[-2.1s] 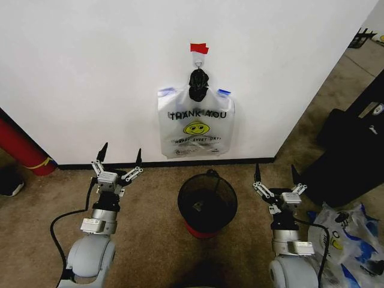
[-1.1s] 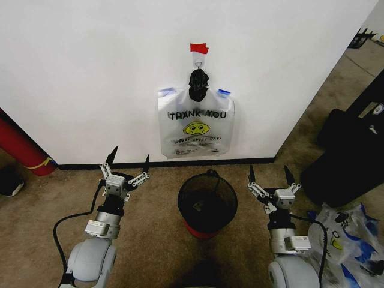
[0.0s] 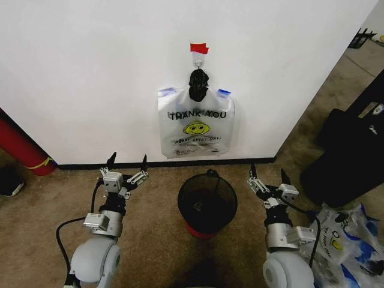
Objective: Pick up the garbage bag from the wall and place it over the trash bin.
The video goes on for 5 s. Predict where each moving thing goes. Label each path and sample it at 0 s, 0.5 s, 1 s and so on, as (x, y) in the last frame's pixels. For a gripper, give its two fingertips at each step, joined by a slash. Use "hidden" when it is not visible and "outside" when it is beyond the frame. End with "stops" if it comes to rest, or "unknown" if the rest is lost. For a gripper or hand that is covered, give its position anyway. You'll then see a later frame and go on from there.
robot's left gripper: (116, 153)/(144, 156) (118, 154)/(146, 157) (117, 153)/(145, 156) (118, 153)/(146, 155) (119, 153)/(146, 155) (123, 153)/(150, 156) (124, 156)/(150, 158) stops
robot's right gripper: (280, 170)/(254, 165) (272, 168)/(246, 166) (263, 166)/(236, 169) (259, 166)/(232, 170) (260, 165)/(234, 169) (264, 144)/(240, 144) (216, 110)/(194, 112) (205, 98)/(189, 99) (203, 95)/(198, 95) (200, 99)/(200, 99) (210, 134)/(210, 134)

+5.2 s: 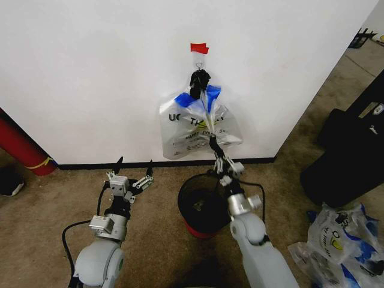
clear plastic bag with blue handles: (204, 123) (210, 135) (217, 146) (222, 149) (216, 142) (210, 136) (205, 131) stops
robot's right gripper: (216, 145)/(215, 145) (221, 176)/(221, 176) (220, 196)/(220, 196) (227, 203)/(227, 203) (226, 192)/(226, 192) (246, 159)/(241, 162) (259, 145)/(239, 153) (228, 133)/(210, 150) (209, 134)/(203, 148) (215, 135)/(210, 145) (221, 134)/(219, 136)

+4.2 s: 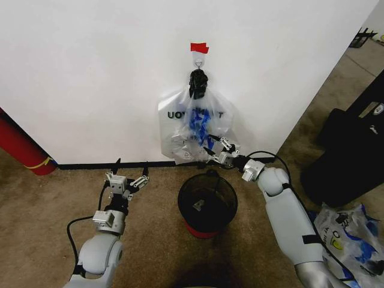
clear plastic bag with blue handles: (202, 130) (203, 129) (205, 128) (207, 128) (208, 128) (208, 128) (208, 127) (207, 127) (205, 127) (204, 130) (205, 140)
robot's left gripper: (121, 159)/(146, 162) (121, 160)/(146, 162) (120, 159)/(146, 162) (123, 150)/(150, 159) (138, 132)/(164, 146) (175, 124)/(195, 141) (200, 123)/(214, 142) (194, 127)/(200, 137) (193, 132)/(193, 132) (180, 141)/(180, 141) (174, 150)/(174, 150)
robot's right gripper: (210, 136)/(205, 148) (218, 133)/(213, 142) (222, 132)/(222, 132) (229, 129)/(229, 129) (226, 127)/(226, 127) (229, 129)/(229, 129) (230, 133)/(230, 133) (232, 131)/(232, 131) (234, 131)/(234, 131) (238, 141)/(238, 141) (245, 173)/(245, 173)

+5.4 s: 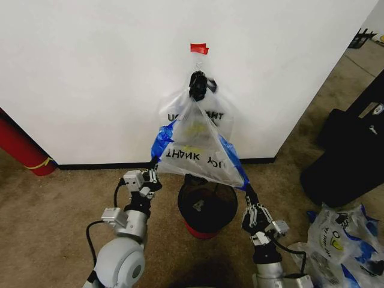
clear plastic bag with blue handles: (198, 149) (193, 169) (203, 161) (204, 167) (201, 183) (206, 193) (206, 203) (203, 207) (204, 203) stops
robot's left gripper: (155, 157)/(156, 157) (142, 159)/(142, 159) (139, 143)/(139, 143) (147, 158)/(148, 158) (158, 181)/(158, 181) (173, 194)/(174, 194) (174, 208)/(175, 208) (168, 226)/(168, 226) (176, 223)/(176, 223) (186, 192)/(187, 192) (177, 205)/(177, 205)
robot's right gripper: (248, 187)/(248, 187) (247, 194)/(247, 194) (281, 158)/(281, 158) (268, 164)/(267, 164) (245, 181)/(245, 181) (247, 189)/(247, 189) (255, 201)/(255, 201) (260, 214)/(260, 214) (256, 218)/(256, 218) (249, 214)/(249, 214) (251, 239)/(251, 239)

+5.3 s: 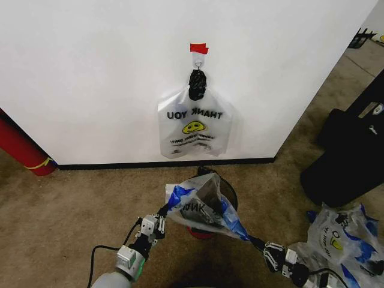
clear plastic bag with blue handles: (203, 205) (204, 207) (205, 209) (204, 208) (205, 211) (206, 212) (206, 212) (205, 212) (204, 211) (204, 208) (203, 204)
robot's left gripper: (169, 206)/(169, 206) (163, 208)/(163, 208) (168, 213)/(168, 213) (167, 201)/(168, 201) (161, 201)/(169, 204) (151, 202)/(171, 211) (162, 166)/(184, 182) (191, 152)/(207, 167) (196, 162)/(208, 178) (198, 166)/(206, 182) (195, 174)/(198, 180)
robot's right gripper: (251, 239)/(251, 239) (240, 235)/(240, 235) (246, 241)/(246, 241) (244, 226)/(244, 226) (248, 226)/(247, 227) (267, 226)/(263, 238) (285, 166)/(265, 181) (343, 150)/(310, 150) (375, 159)/(337, 150) (363, 163)/(327, 155) (363, 166)/(328, 157)

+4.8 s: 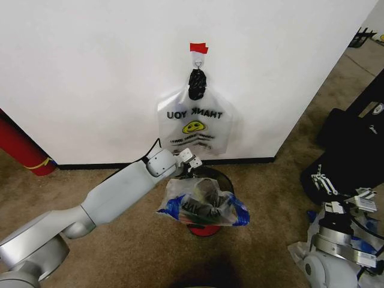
clear plastic bag with blue handles: (203, 203) (203, 206) (188, 197) (186, 198) (186, 201) (186, 202) (184, 201) (182, 201) (180, 201) (178, 198) (177, 197)
black mesh trash bin with red base: (205, 200) (201, 198) (180, 188) (176, 189) (174, 191) (173, 193) (173, 193) stops
robot's left gripper: (195, 170)/(200, 178) (193, 177)/(194, 179) (159, 176)/(159, 176) (151, 196)/(151, 196) (151, 197)/(151, 197) (143, 190)/(151, 186) (160, 173)/(182, 174) (164, 170)/(183, 176) (166, 176)/(173, 177) (157, 174)/(157, 174) (160, 175)/(160, 175)
robot's right gripper: (364, 165)/(328, 157) (355, 168)/(322, 159) (341, 167)/(309, 159) (328, 163)/(298, 157) (332, 168)/(301, 161) (329, 168)/(298, 162) (309, 173)/(280, 168) (283, 175)/(256, 173) (268, 174)/(242, 173) (226, 176)/(206, 175) (207, 181)/(188, 177)

